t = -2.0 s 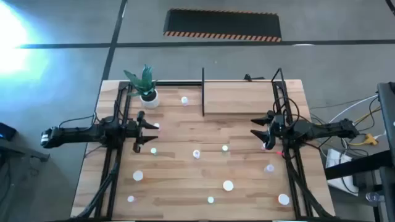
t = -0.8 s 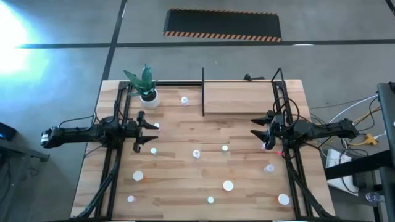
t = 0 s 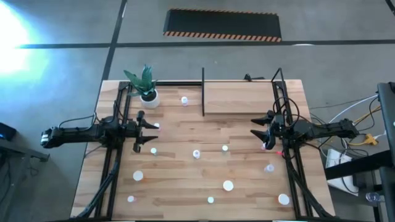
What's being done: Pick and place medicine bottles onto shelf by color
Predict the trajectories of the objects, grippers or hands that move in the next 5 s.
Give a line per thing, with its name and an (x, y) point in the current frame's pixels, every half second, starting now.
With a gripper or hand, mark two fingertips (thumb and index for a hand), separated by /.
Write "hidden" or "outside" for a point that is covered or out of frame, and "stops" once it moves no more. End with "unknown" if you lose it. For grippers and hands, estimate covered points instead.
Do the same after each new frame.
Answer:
white bottle with purple label: (185, 101) (185, 101) (185, 101) (185, 101) (185, 101) (185, 101) hidden hidden hidden (163, 90) (163, 89)
human hand on the left: outside outside outside outside outside outside outside outside outside (154, 220)/(151, 212) (155, 217)/(155, 203)
robot's left gripper: (160, 130)/(159, 137) (152, 117)/(151, 125) (167, 114)/(169, 121) (178, 104)/(182, 110) (184, 95)/(190, 103) (181, 95)/(187, 103) (182, 97)/(185, 101) (180, 97)/(181, 98) (173, 92)/(177, 97) (167, 87)/(169, 95) (169, 85)/(167, 92)

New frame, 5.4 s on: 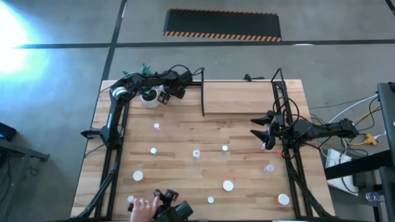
white bottle with purple label: (164, 89) (164, 89) hidden (209, 97) (225, 94) (239, 89) (234, 85) stops
human hand on the left: (155, 215)/(157, 197) (155, 217)/(157, 199) (156, 221)/(157, 207) outside outside outside (227, 221)/(224, 215) (226, 221)/(222, 215) (225, 221)/(220, 214) (223, 221)/(218, 210) outside
robot's left gripper: (168, 87)/(164, 93) (169, 88)/(167, 91) (175, 88)/(174, 92) (194, 80)/(195, 85) (235, 95)/(237, 99) (240, 81)/(243, 84) (233, 80)/(236, 82) (231, 83)/(235, 85) (231, 84)/(235, 87) (230, 80)/(237, 87) (236, 73)/(243, 83)

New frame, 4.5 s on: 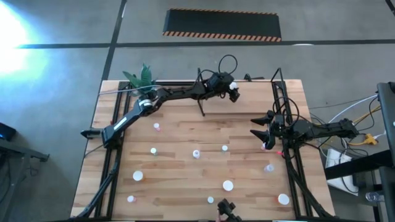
robot's left gripper: (230, 80)/(237, 87) (236, 73)/(243, 83) (204, 92)/(207, 100) (202, 120)/(204, 125) (201, 124)/(203, 129) (202, 123)/(204, 128) (201, 126)/(203, 131) (201, 128)/(202, 133) stops
robot's right gripper: (250, 131)/(250, 122) (250, 131)/(250, 122) (249, 131)/(250, 122) (249, 132)/(251, 121) (251, 129)/(251, 120) (252, 124)/(253, 117) (252, 126)/(258, 121) (258, 140)/(265, 133) (262, 148)/(268, 140) (264, 147)/(267, 143) (262, 148)/(264, 145)

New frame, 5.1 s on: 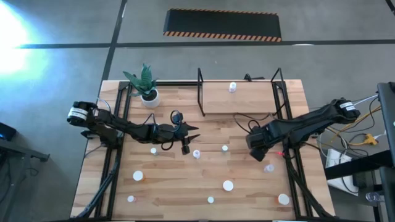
robot's right gripper: (260, 148)/(262, 145) (254, 113)/(256, 110) (258, 89)/(260, 86) (259, 86)/(262, 83) (257, 84)/(261, 80) (257, 79)/(261, 75) (245, 108)/(248, 103) (227, 148)/(228, 141) (225, 162)/(225, 155) (232, 158)/(233, 150) (223, 154)/(225, 146)

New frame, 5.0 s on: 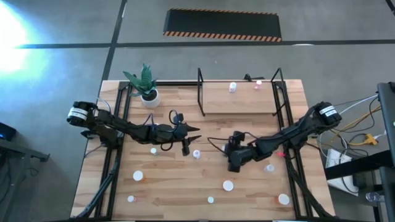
small green bottle with white cap: (225, 149) hidden (222, 132) (218, 96) (214, 85) stops
robot's right gripper: (223, 154)/(225, 146) (222, 149)/(223, 146) (220, 131)/(222, 128) (217, 93)/(219, 90) (213, 83)/(215, 81) (215, 82)/(217, 79) (215, 81)/(220, 77) (223, 99)/(226, 93) (237, 154)/(238, 147) (261, 171)/(262, 163) (273, 171)/(274, 164)

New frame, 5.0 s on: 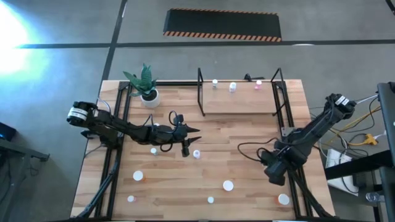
robot's right gripper: (273, 171)/(274, 164) (275, 174)/(274, 164) (269, 173)/(268, 165) (269, 173)/(269, 165) (269, 172)/(269, 168) (253, 153)/(254, 148) (243, 111)/(245, 108) (231, 98)/(234, 95) (234, 90)/(236, 88) (234, 91)/(237, 89) (232, 94)/(236, 90)

